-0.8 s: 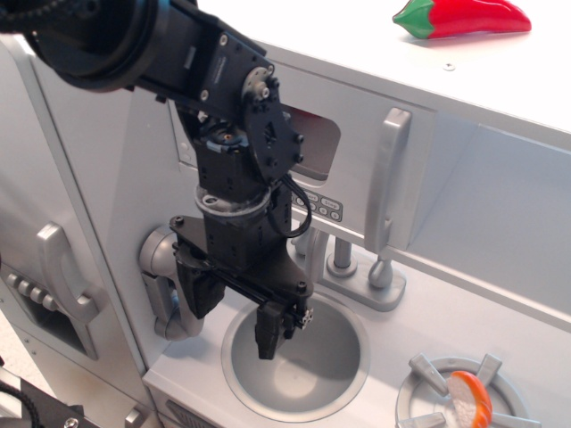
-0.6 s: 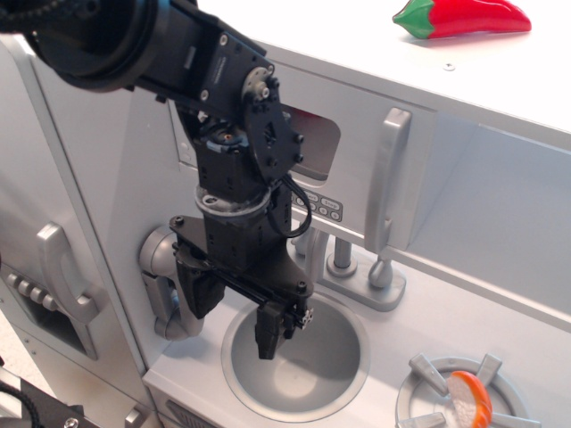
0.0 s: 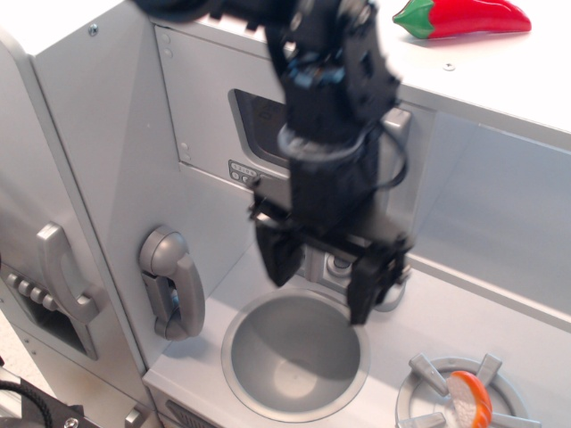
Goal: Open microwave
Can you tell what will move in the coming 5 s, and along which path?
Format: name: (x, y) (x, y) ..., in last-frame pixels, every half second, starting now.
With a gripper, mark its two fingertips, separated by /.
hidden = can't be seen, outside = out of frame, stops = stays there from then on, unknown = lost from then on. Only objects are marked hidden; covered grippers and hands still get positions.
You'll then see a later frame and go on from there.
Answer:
gray microwave door: (285, 143) (285, 143) (285, 143) (285, 143) (284, 145) (270, 164) (267, 168) (267, 168) (264, 169) (221, 184) (178, 198)
black robot gripper: (279, 285)/(357, 324) (333, 211)/(417, 242) (327, 164)/(410, 190) (339, 144)/(407, 164) (364, 164)/(394, 174) (280, 203)/(321, 223) (313, 271)/(388, 318) (421, 278)/(522, 326) (387, 211)/(473, 245) (285, 200)/(360, 233) (213, 218)/(286, 256)

